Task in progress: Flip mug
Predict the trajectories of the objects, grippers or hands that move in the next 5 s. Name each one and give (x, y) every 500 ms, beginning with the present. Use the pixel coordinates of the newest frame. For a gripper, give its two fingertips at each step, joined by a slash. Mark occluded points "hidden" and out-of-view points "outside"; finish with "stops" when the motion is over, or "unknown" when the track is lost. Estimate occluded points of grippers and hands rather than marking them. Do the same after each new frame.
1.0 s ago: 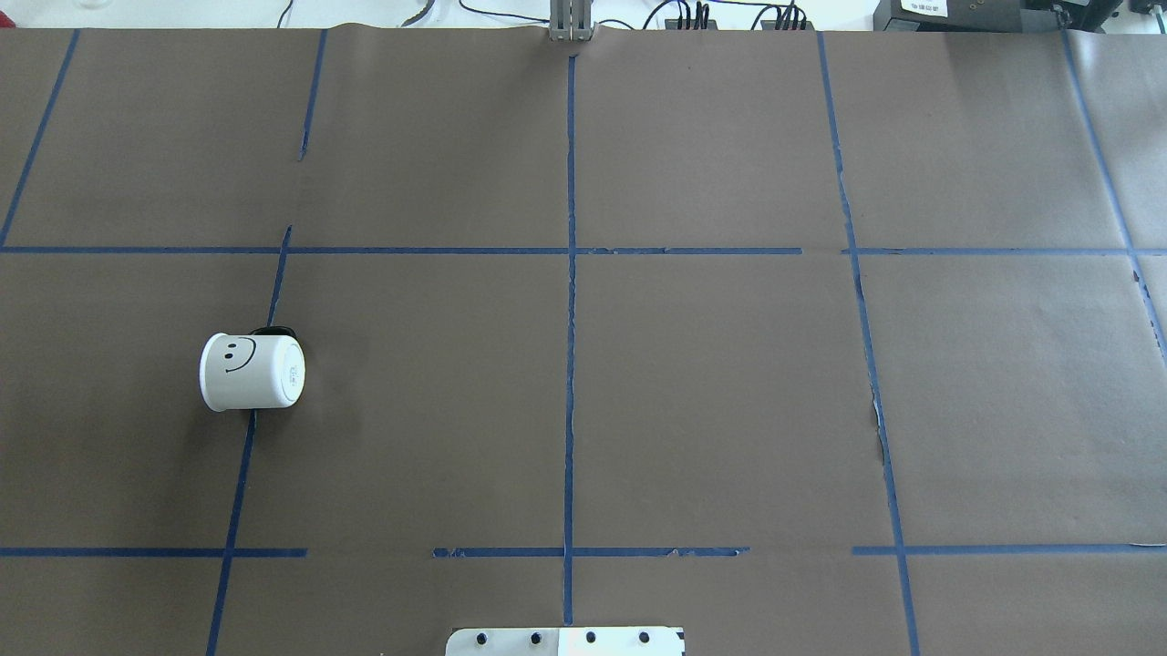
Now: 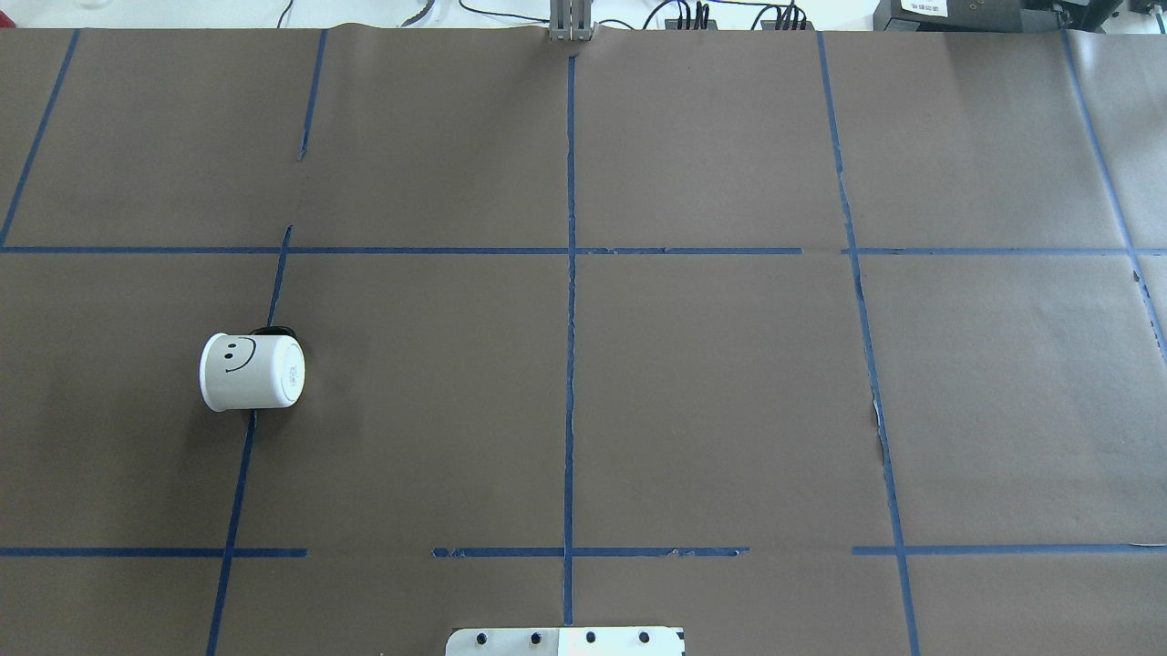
white smiley mug: (252, 370) (252, 370) (252, 370) (252, 370) (252, 370) (252, 370) (261, 376) (296, 339) (360, 305) (435, 282) (484, 295)
robot's left gripper: outside outside (5, 268)/(68, 272) (113, 316)/(157, 302) (176, 334)/(199, 316) (216, 350)/(231, 335) (267, 375)/(272, 371) (309, 325)/(310, 324) (371, 274)/(373, 272) (467, 250)/(470, 248) (553, 294)/(556, 293)

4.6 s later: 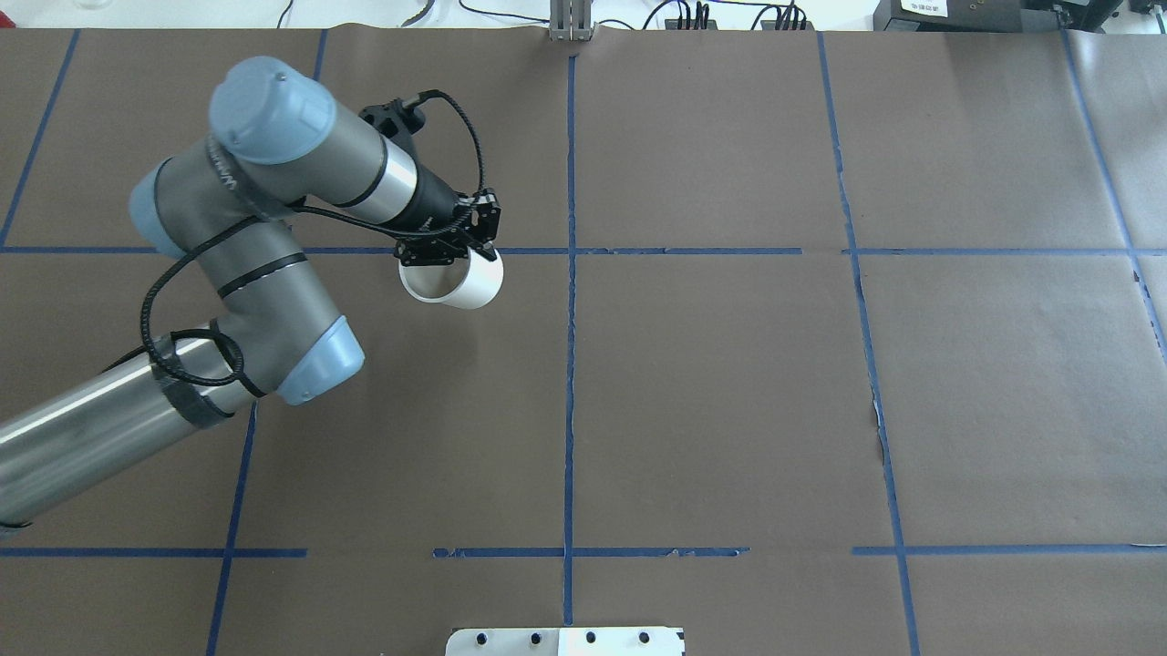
white smiley mug: (452, 277) (494, 300) (536, 323) (554, 333) stops
robot's left gripper: (486, 257)/(490, 255) (567, 307)/(571, 306) (563, 348)/(602, 336) (520, 301)/(589, 279) (324, 239)/(394, 232) (5, 199)/(75, 219) outside outside outside stops

